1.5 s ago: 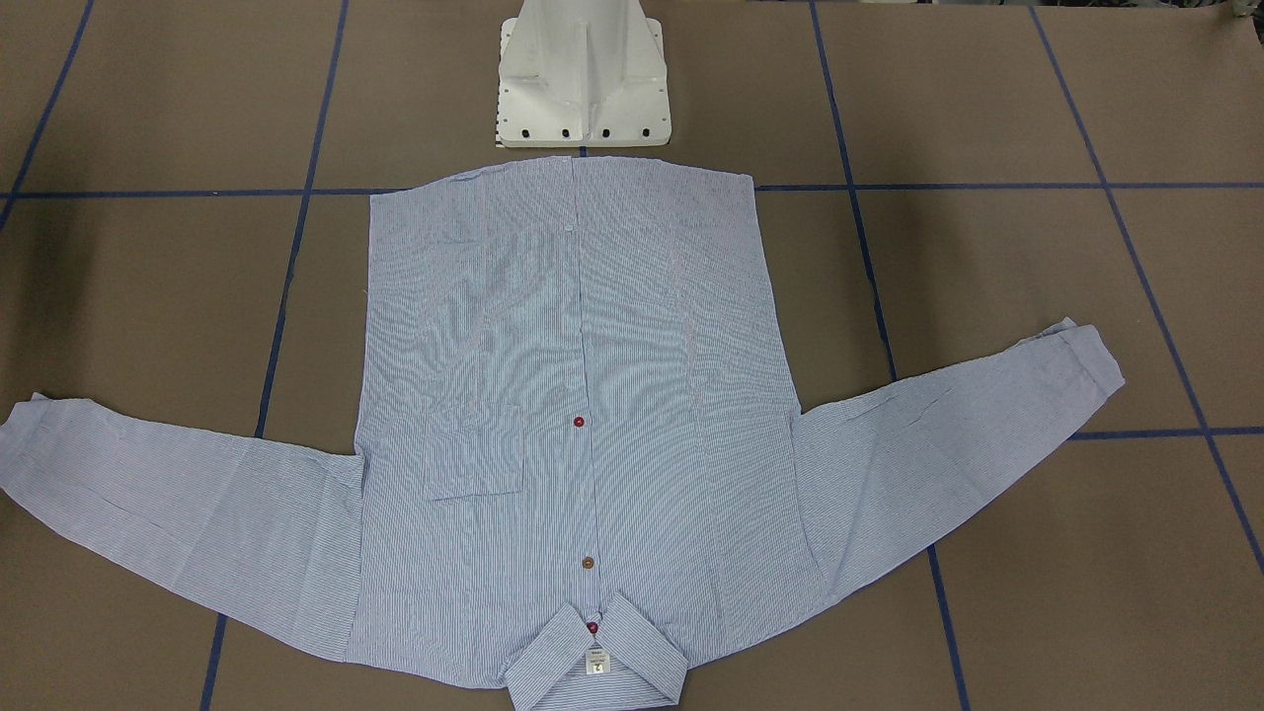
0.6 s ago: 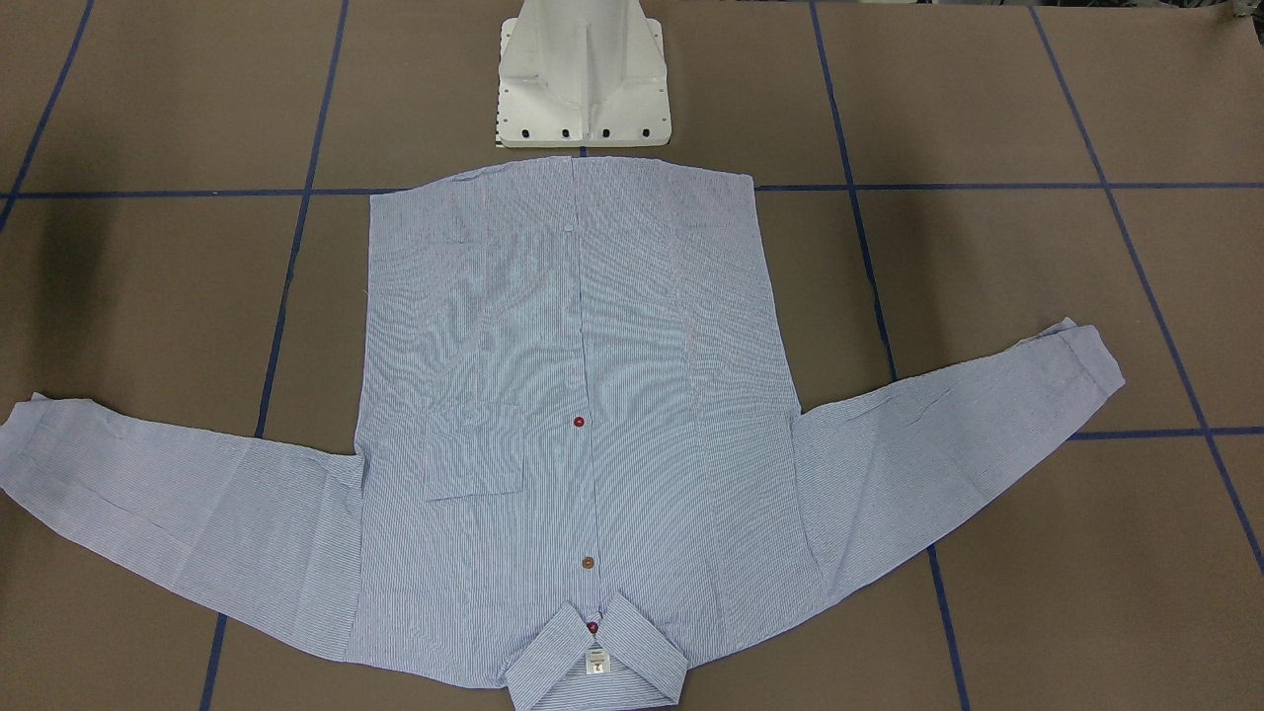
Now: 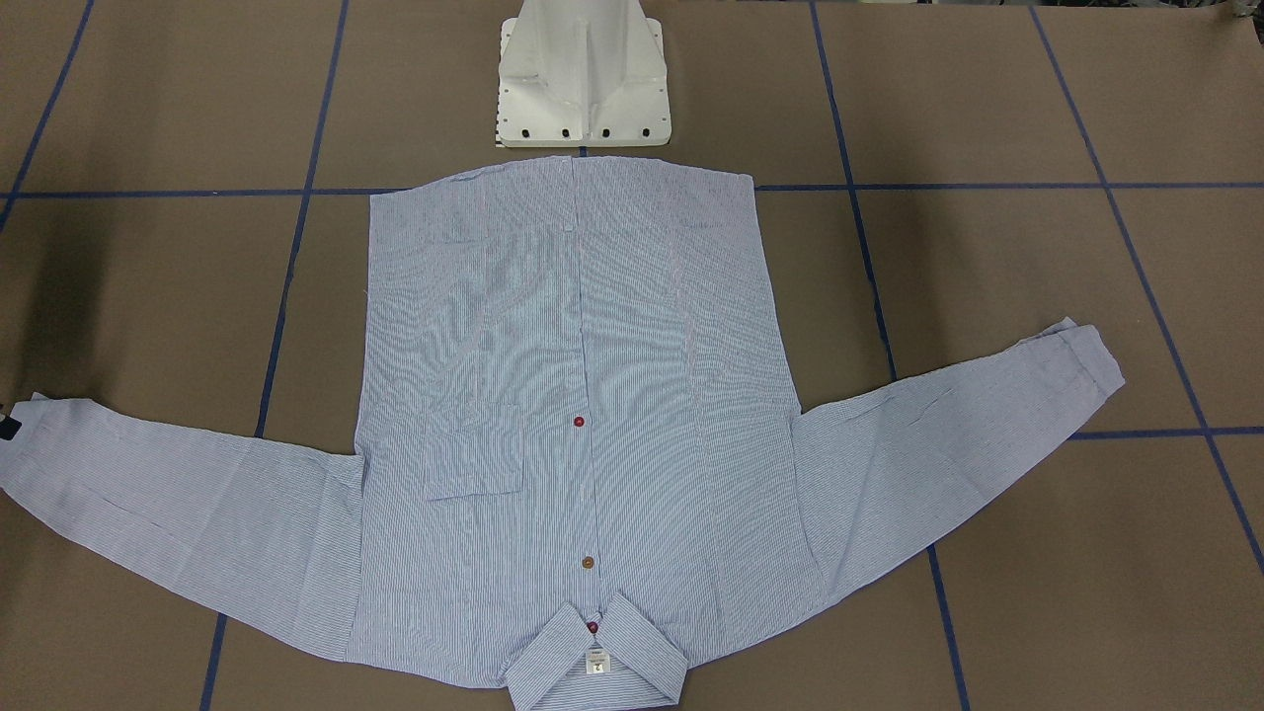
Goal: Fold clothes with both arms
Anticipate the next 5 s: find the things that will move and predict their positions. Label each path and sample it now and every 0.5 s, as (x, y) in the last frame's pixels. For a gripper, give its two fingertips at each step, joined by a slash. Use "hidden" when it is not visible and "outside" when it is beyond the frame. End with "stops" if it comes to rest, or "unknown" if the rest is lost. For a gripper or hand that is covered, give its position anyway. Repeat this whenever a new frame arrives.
light blue striped shirt: (565, 442) (565, 442) (565, 442) (565, 442) (565, 442) (565, 442) (565, 442) (570, 442) (581, 442) (609, 441) (628, 437)
robot's right gripper: (15, 432)/outside (43, 413)/outside (52, 410)/(14, 391) (47, 413)/(11, 395) (46, 416)/(13, 399) (43, 415)/(20, 403) (33, 408)/(33, 408) (50, 413)/(50, 413) (148, 463)/(147, 463) (349, 464)/(348, 464) (540, 431)/(539, 431)

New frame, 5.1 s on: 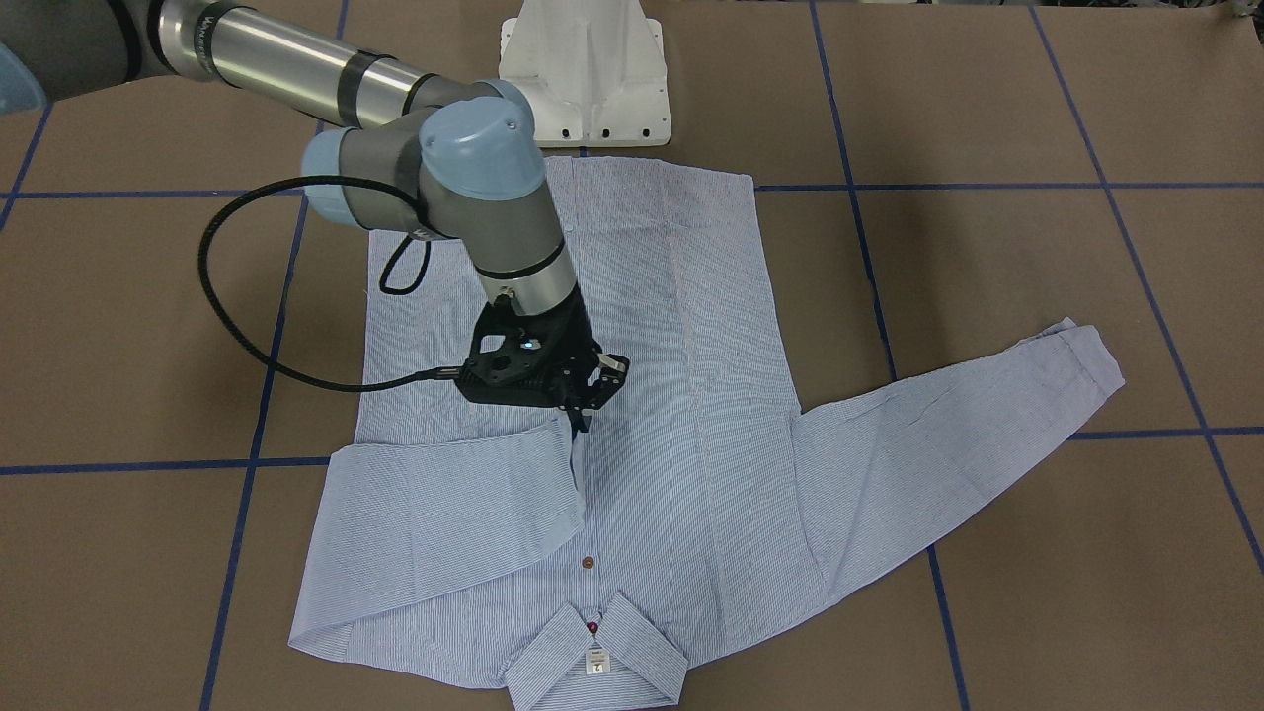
robot's left gripper: outside outside outside outside outside outside outside outside/(1234, 297) outside/(1216, 301) (1245, 368)/(1180, 347) (1177, 375)/(1129, 368)
robot's right gripper: (578, 427)/(578, 427) (656, 413)/(655, 413) (680, 415)/(679, 415) (696, 418)/(695, 418) (706, 432)/(705, 432) (712, 438)/(711, 438) (741, 448)/(693, 440) (764, 436)/(682, 421) (729, 431)/(650, 417) (588, 438)/(517, 420) (505, 448)/(435, 432)

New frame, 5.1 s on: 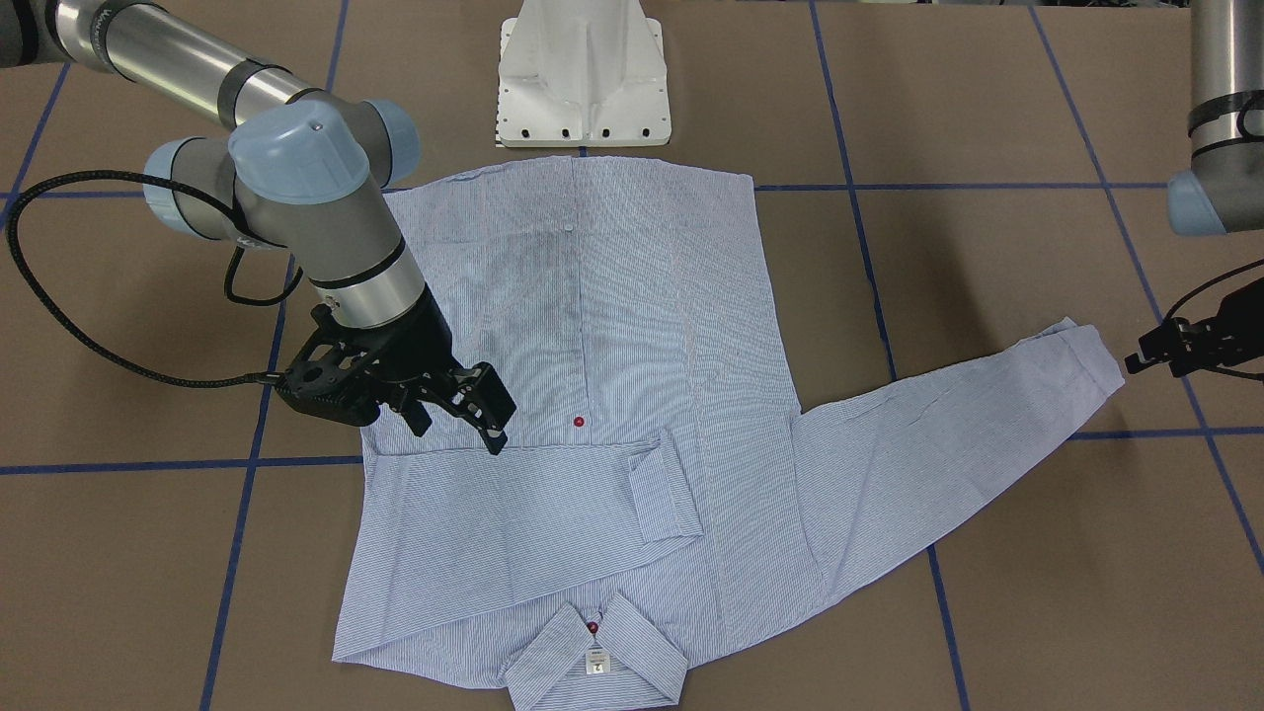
light blue striped shirt: (642, 434) (642, 434) (642, 434) (641, 434) (638, 434) (623, 433) (608, 432) (593, 430) (579, 429) stops
robot's left gripper: (1173, 373)/(1127, 368) (1158, 374)/(1118, 371) (1130, 380)/(1091, 376) (1111, 379)/(1095, 377) (1088, 374)/(1087, 374) (993, 378)/(992, 378) (791, 371)/(790, 371) (598, 402)/(597, 402) (466, 403)/(465, 403) (452, 397)/(451, 397) (454, 391)/(419, 399)
robot's right gripper: (499, 449)/(429, 433) (493, 446)/(424, 430) (488, 446)/(419, 430) (489, 445)/(421, 429) (491, 443)/(423, 427) (426, 449)/(358, 432) (312, 463)/(244, 448) (178, 451)/(108, 443) (122, 442)/(50, 436) stops

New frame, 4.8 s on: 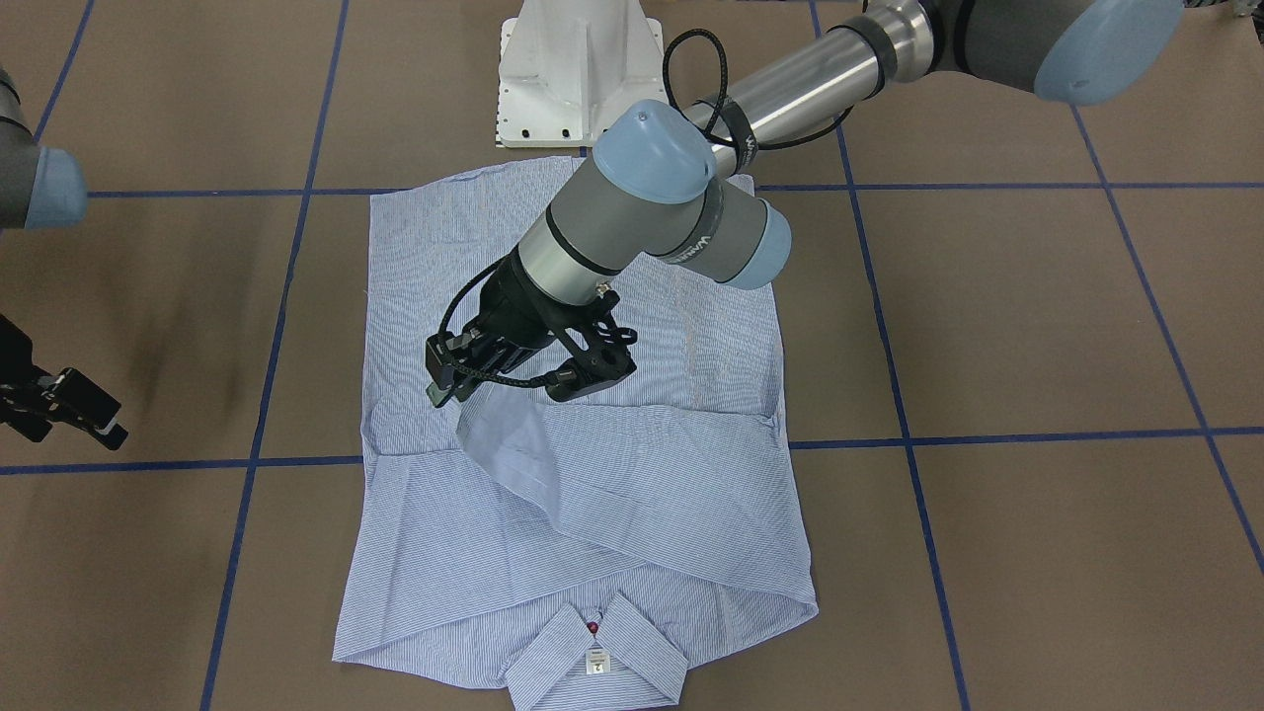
robot's left gripper: (447, 397)/(438, 399) (467, 361)/(395, 368) (611, 318)/(550, 305) (685, 308)/(630, 285) (694, 313)/(641, 292) (693, 312)/(640, 292) (694, 315)/(641, 295) (695, 316)/(642, 297) (695, 316)/(642, 296) (695, 316)/(642, 298) (726, 303)/(676, 288)
robot's right gripper: (119, 443)/(49, 436) (188, 412)/(129, 399) (368, 328)/(322, 311) (440, 216)/(403, 196) (408, 207)/(379, 188) (393, 211)/(365, 192) (392, 212)/(364, 193) (392, 211)/(365, 193) (387, 210)/(372, 199) (381, 205)/(380, 204) (386, 198)/(385, 198)

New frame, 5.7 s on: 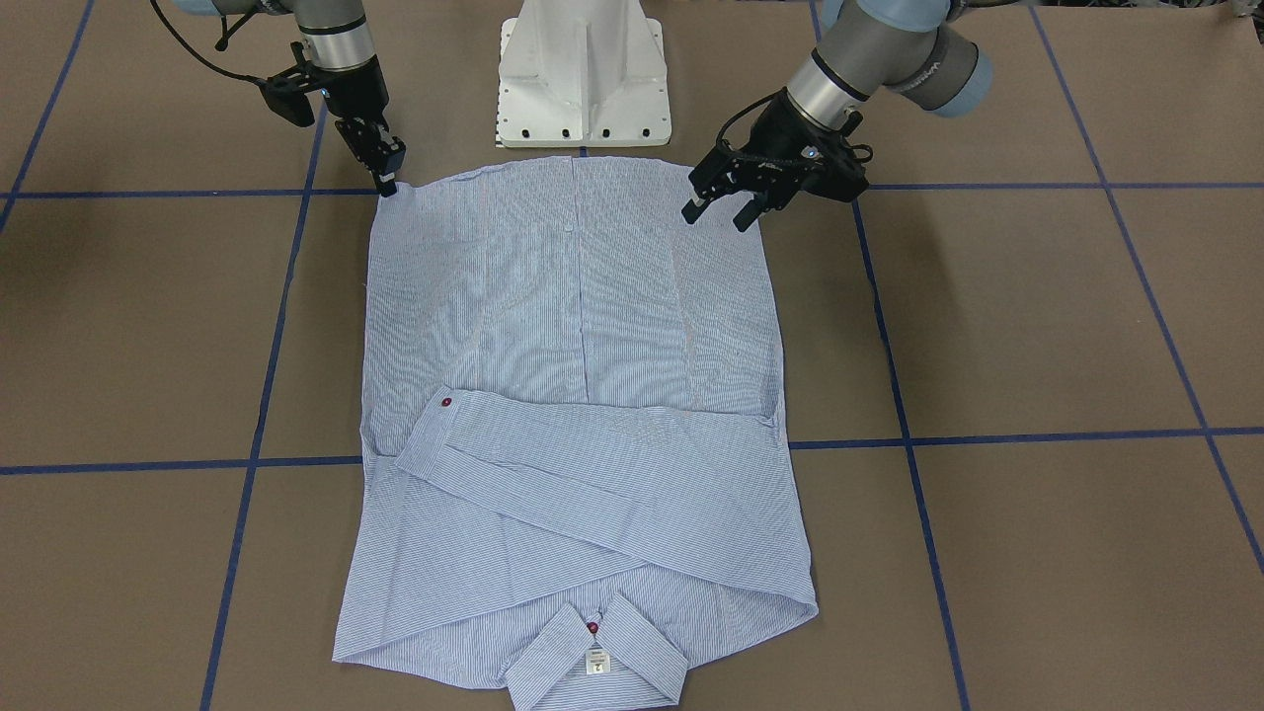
robot's left gripper: (734, 230)/(687, 221) (755, 191)/(709, 189) (755, 181)/(712, 188) (761, 185)/(721, 194) (762, 184)/(723, 194) (760, 184)/(723, 194) (758, 182)/(722, 192) (753, 181)/(724, 190) (746, 182)/(729, 187) (738, 179)/(737, 180) (753, 164)/(753, 164)

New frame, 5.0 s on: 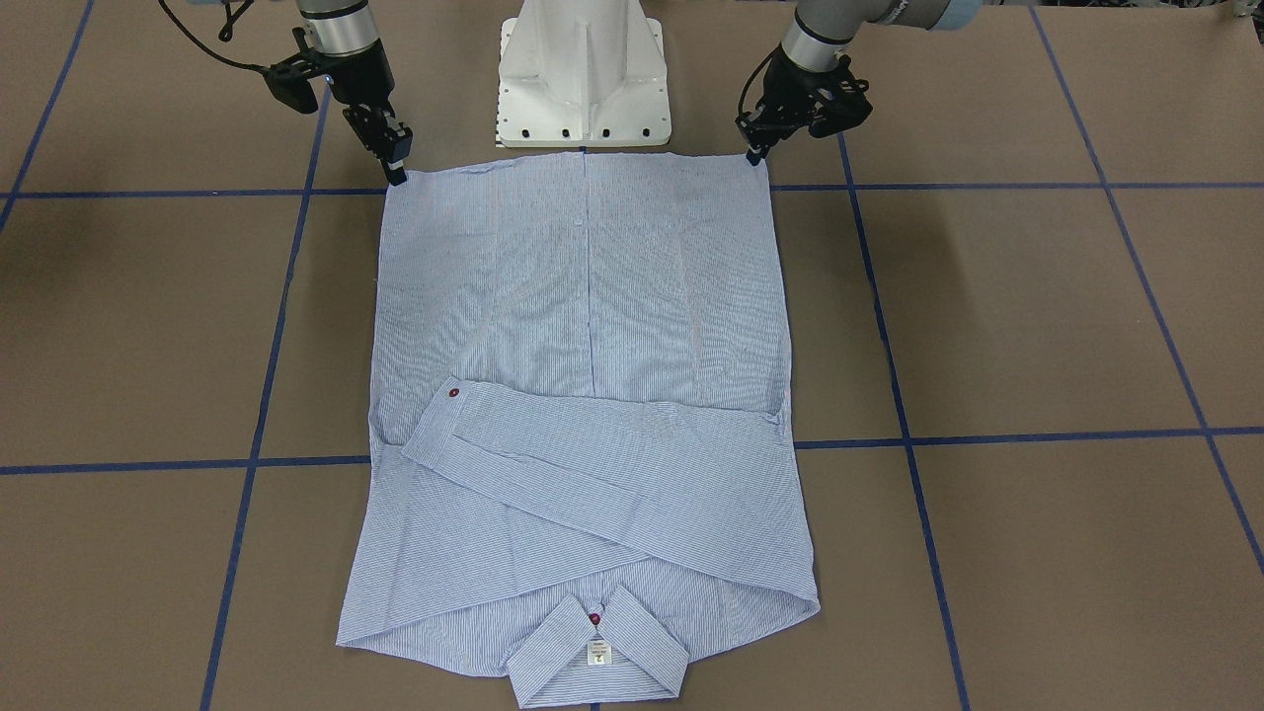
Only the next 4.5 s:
light blue striped shirt: (583, 423) (587, 413) (591, 405) (591, 408) (591, 411) (591, 429) (591, 457) (591, 484) (591, 500) (592, 505)
robot's left gripper: (752, 165)/(751, 165) (766, 147)/(765, 147) (735, 140)/(735, 140) (772, 183)/(772, 183) (812, 210)/(811, 211) (845, 224)/(844, 224) (851, 240)/(851, 240) (845, 345)/(844, 345) (854, 425)/(853, 425) (844, 496)/(843, 497)
robot's right gripper: (400, 184)/(399, 184) (414, 156)/(413, 156) (410, 147)/(409, 147) (384, 177)/(384, 176) (356, 197)/(356, 197) (332, 221)/(332, 221) (338, 253)/(338, 252) (328, 339)/(328, 339) (325, 426)/(325, 425) (325, 506)/(325, 505)

